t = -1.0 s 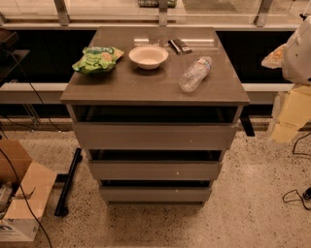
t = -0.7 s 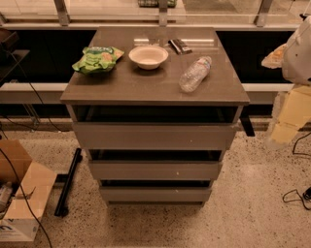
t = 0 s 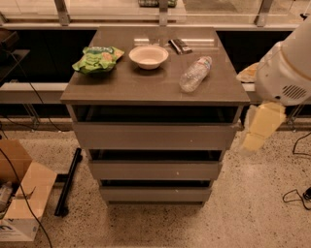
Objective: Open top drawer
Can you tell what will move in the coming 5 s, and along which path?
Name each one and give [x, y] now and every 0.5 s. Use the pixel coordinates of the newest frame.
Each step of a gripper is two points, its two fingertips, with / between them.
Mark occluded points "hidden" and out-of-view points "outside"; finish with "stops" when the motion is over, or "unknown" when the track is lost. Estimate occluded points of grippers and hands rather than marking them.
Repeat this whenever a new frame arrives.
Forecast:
grey top drawer: [155, 129] [155, 129] [155, 129] [155, 129] [155, 129] [155, 129] [155, 129] [155, 130] [155, 132] [155, 135] [155, 135]
robot gripper: [245, 153]/[237, 77] [211, 155]/[212, 88] [199, 159]/[204, 98] [187, 162]/[197, 105] [170, 161]/[185, 113] [156, 158]/[176, 117] [155, 152]/[173, 116] [156, 147]/[170, 119] [160, 143]/[168, 125] [160, 143]/[164, 130] [160, 142]/[163, 131]

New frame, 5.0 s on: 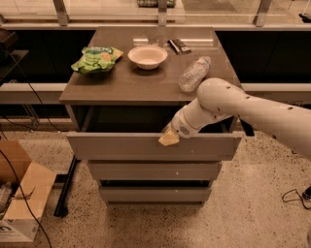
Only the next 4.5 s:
grey top drawer: [155, 135] [155, 135] [155, 135] [155, 136] [155, 137] [155, 138] [155, 143] [155, 147] stops
robot gripper: [160, 142]/[163, 131] [161, 148]/[166, 131] [165, 167]/[176, 133] [169, 176]/[177, 136] [172, 172]/[177, 139] [173, 168]/[177, 142] [173, 175]/[177, 146] [174, 182]/[177, 151] [173, 187]/[177, 152] [174, 197]/[182, 155]

